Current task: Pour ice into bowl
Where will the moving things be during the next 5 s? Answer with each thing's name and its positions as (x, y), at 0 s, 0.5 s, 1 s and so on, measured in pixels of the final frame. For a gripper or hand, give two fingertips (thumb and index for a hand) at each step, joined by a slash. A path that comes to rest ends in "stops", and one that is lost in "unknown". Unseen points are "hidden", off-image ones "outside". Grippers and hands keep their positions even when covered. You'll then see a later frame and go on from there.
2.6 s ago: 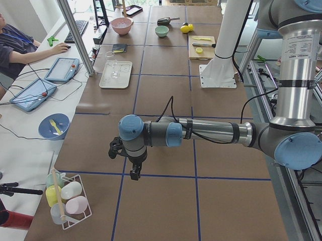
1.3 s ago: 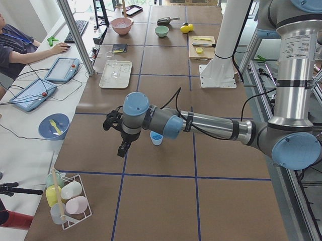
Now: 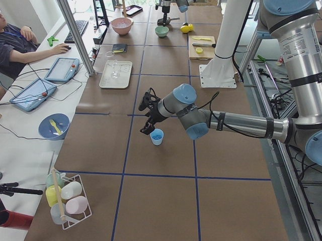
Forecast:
green bowl: (162, 31) (162, 31) (163, 31) (163, 32) (161, 36) (159, 41) (158, 47) (159, 55) (160, 64) (159, 73) (158, 82)
left gripper: (143, 133)/(146, 129) (143, 133)/(146, 128) (143, 132)/(146, 127) (144, 132)/(147, 127) (151, 133)/(153, 124) (159, 134)/(159, 121) (165, 135)/(164, 120) (167, 137)/(166, 122) (169, 139)/(168, 124) (169, 141)/(168, 126) (168, 142)/(167, 128)
right gripper: (165, 26)/(165, 24) (164, 27)/(164, 25) (164, 28)/(164, 26) (164, 30)/(164, 28) (162, 34)/(162, 32) (161, 38)/(161, 36) (160, 44)/(160, 42) (161, 52)/(161, 50) (163, 61)/(163, 59) (162, 69)/(162, 67) (160, 78)/(160, 76)
hand on the left: (25, 37)/(29, 40) (22, 32)/(23, 32) (18, 27)/(16, 24) (16, 23)/(11, 18) stops

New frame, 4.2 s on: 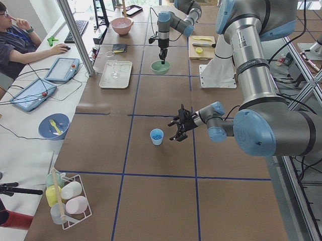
light blue cup: (157, 137) (157, 137) (157, 137) (157, 137) (157, 137) (157, 137) (156, 137) (155, 137) (152, 125) (149, 112) (147, 100)
green bowl: (160, 67) (159, 76) (157, 85) (156, 91) stops
ice cubes: (157, 137) (157, 137) (157, 137) (157, 137) (157, 137) (157, 137) (156, 137) (155, 137) (152, 125) (149, 110) (146, 99)
left gripper: (170, 140)/(169, 125) (169, 141)/(167, 127) (168, 142)/(166, 128) (166, 143)/(165, 129) (164, 144)/(163, 130) (162, 144)/(162, 130) (158, 144)/(158, 130) (154, 145)/(155, 130) (150, 132)/(151, 119) (146, 118)/(148, 106) (143, 105)/(145, 96)
right gripper: (163, 64)/(163, 62) (161, 72)/(161, 70) (160, 80)/(160, 78) (158, 85)/(158, 83) (156, 85)/(157, 83) (154, 84)/(155, 82) (153, 78)/(154, 76) (151, 72)/(152, 70) (152, 68)/(153, 66) (153, 64)/(154, 62) (155, 61)/(155, 58)

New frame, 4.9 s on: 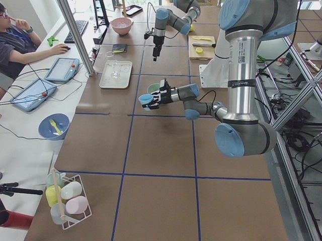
light blue cup: (146, 101) (148, 97) (149, 92) (150, 88) (151, 88) (151, 88) (151, 87) (150, 86) (151, 91) (151, 97) (151, 103)
ice cubes: (146, 99) hidden hidden hidden hidden hidden hidden hidden hidden hidden (157, 93)
left gripper: (142, 106)/(145, 97) (143, 100)/(145, 93) (144, 93)/(146, 89) (145, 87)/(147, 85) (147, 85)/(149, 88) (148, 83)/(151, 91) (148, 81)/(152, 92) (148, 80)/(152, 93) (148, 85)/(152, 97) (148, 91)/(152, 103) (148, 97)/(152, 109)
right gripper: (154, 61)/(155, 59) (155, 59)/(156, 57) (156, 57)/(156, 55) stops

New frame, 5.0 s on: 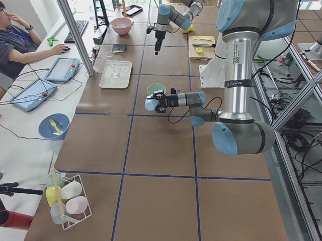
light blue cup: (151, 103) (152, 111) (153, 119) (155, 124) (156, 124) (156, 125) (156, 126) (156, 127) (156, 129) stops
left gripper: (148, 97)/(152, 109) (149, 105)/(153, 116) (149, 114)/(153, 124) (150, 120)/(153, 127) (150, 123)/(153, 124) (151, 126)/(153, 123) (151, 130)/(153, 122) (152, 133)/(153, 122) (152, 135)/(153, 123) stops
right gripper: (156, 55)/(156, 53) (156, 55)/(156, 53) (156, 55)/(156, 53) (156, 55)/(156, 53) (155, 54)/(156, 52) (155, 54)/(155, 52) (154, 53)/(155, 51) (155, 56)/(156, 53) (157, 66)/(158, 64) (157, 76)/(158, 74) (154, 83)/(155, 81)

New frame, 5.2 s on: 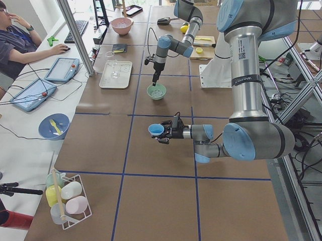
green bowl: (156, 91) (156, 91) (156, 91) (156, 91) (156, 89) (155, 87) (154, 84) (154, 72) (154, 59) (156, 49) (158, 40)
ice cubes: (157, 93) (157, 93) (157, 93) (157, 92) (156, 91) (155, 89) (154, 86) (154, 73) (155, 61) (156, 50) (158, 42)
left gripper: (152, 138)/(153, 126) (152, 138)/(153, 126) (152, 139)/(153, 126) (152, 141)/(154, 126) (152, 141)/(154, 125) (150, 139)/(152, 124) (147, 137)/(150, 123) (140, 133)/(143, 120) (133, 131)/(137, 119) (132, 135)/(135, 126) (130, 139)/(133, 133)
right gripper: (153, 86)/(154, 83) (155, 87)/(156, 84) (157, 88)/(158, 85) (158, 87)/(158, 85) (157, 86)/(158, 83) (156, 84)/(156, 81) (154, 81)/(155, 79) (155, 68)/(155, 66) (155, 56)/(156, 54) (156, 45)/(157, 43) (158, 37)/(158, 35)
hand on the left: (12, 19)/(7, 14) (12, 19)/(7, 14) (12, 19)/(7, 14) (14, 19)/(10, 14) (17, 18)/(14, 14) (17, 18)/(14, 14) (17, 17)/(15, 14) (16, 16)/(16, 12) (16, 15)/(16, 10) (17, 17)/(15, 12) (18, 19)/(14, 14)

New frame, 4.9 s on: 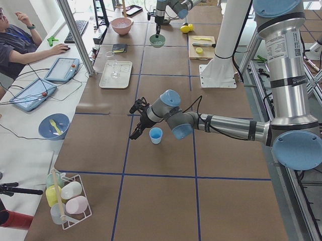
green bowl: (157, 41) (159, 37) (161, 32) stops
ice cubes: (157, 43) (160, 38) (162, 33) stops
left gripper: (130, 139)/(133, 132) (128, 142)/(131, 136) (126, 145)/(129, 140) (124, 149)/(127, 144) (122, 152)/(125, 147) (120, 156)/(123, 151) (124, 168)/(126, 164) (128, 180)/(130, 177) (130, 182)/(132, 178) stops
right gripper: (157, 38)/(157, 36) (159, 34)/(160, 32) (161, 30)/(162, 28) (161, 25)/(162, 23) (160, 21)/(160, 19) (158, 16)/(159, 14) outside outside outside outside outside
hand on the left: (18, 19)/(15, 13) (18, 21)/(14, 16) (17, 23)/(14, 18) (16, 23)/(13, 19) (15, 24)/(11, 18) (14, 25)/(10, 18) stops

